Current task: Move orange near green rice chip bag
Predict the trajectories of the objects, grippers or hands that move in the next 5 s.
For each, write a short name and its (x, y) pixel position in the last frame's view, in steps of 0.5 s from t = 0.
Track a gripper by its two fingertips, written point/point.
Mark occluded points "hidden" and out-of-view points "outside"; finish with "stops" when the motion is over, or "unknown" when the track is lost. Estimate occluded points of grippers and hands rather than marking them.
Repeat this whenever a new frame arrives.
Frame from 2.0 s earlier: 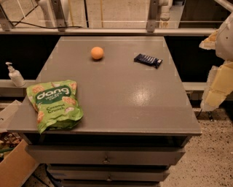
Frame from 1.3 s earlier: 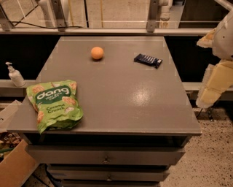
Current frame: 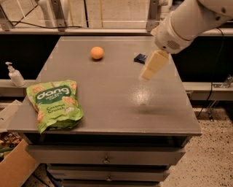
orange: (97, 53) (97, 53) (97, 53) (97, 53) (97, 53) (97, 53) (97, 53) (97, 53) (97, 52) (98, 52) (101, 50)
robot gripper: (151, 33)/(142, 78) (140, 37)/(129, 74) (136, 37)/(124, 74) (131, 36)/(117, 71) (124, 37)/(109, 67) (119, 38)/(103, 65) (112, 39)/(96, 64) (108, 42)/(93, 63) (101, 46)/(93, 60) (98, 48)/(94, 58) (101, 46)/(98, 57)

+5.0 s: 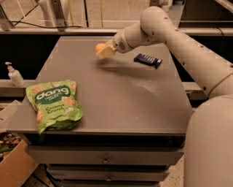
orange: (101, 50) (108, 53) (114, 62) (115, 67) (115, 72) (108, 83) (84, 107) (84, 107) (85, 105) (87, 108) (87, 107)
robot gripper: (101, 46)/(98, 57) (108, 49)/(105, 60) (114, 58)/(111, 70) (114, 63)/(112, 75) (115, 67)/(112, 81) (107, 77)/(105, 92) (84, 99)/(83, 117) (84, 99)/(82, 117) (85, 97)/(83, 115) (91, 84)/(92, 125) (95, 81)/(96, 125)

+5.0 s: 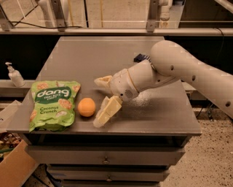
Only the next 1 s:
robot gripper: (95, 81)/(96, 125) (110, 72)/(110, 117) (127, 62)/(126, 108)

